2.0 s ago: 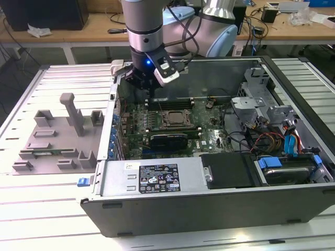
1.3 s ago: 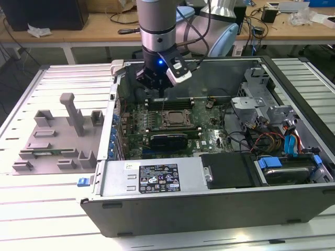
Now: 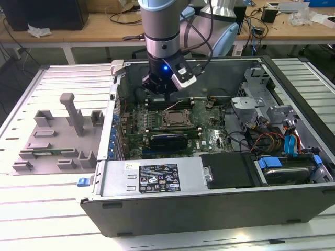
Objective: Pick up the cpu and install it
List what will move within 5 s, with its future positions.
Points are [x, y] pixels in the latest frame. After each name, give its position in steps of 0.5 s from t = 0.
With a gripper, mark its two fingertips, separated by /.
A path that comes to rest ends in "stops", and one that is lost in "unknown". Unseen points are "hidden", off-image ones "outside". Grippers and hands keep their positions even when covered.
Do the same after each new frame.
gripper: [168, 101]/[168, 101] [170, 102]/[170, 102] [171, 103]/[171, 103] [172, 103]/[171, 103] [173, 104]/[173, 104] [174, 104]/[174, 104] [175, 104]/[174, 104] [175, 104]/[175, 104] [176, 105]/[175, 105] stops

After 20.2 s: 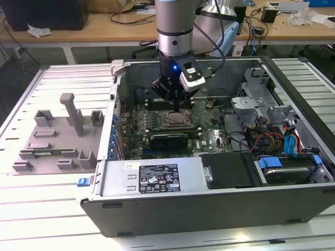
gripper: [177, 111]/[177, 111] [177, 111]/[177, 111] [177, 112]/[177, 112] [177, 114]/[177, 114] [177, 115]/[177, 115] [177, 117]/[177, 117] [178, 120]/[177, 120] [177, 121]/[177, 121] [176, 122]/[176, 122] stops

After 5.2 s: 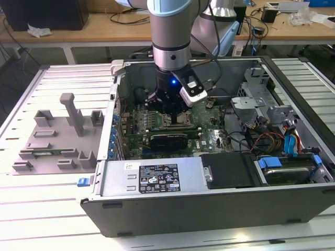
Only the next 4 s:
gripper: [175, 123]/[174, 123] [174, 124]/[174, 124] [174, 124]/[174, 125] [174, 125]/[173, 125] [172, 126]/[172, 126] [171, 126]/[171, 126] [169, 127]/[169, 127] [168, 127]/[168, 127] [166, 128]/[166, 128]

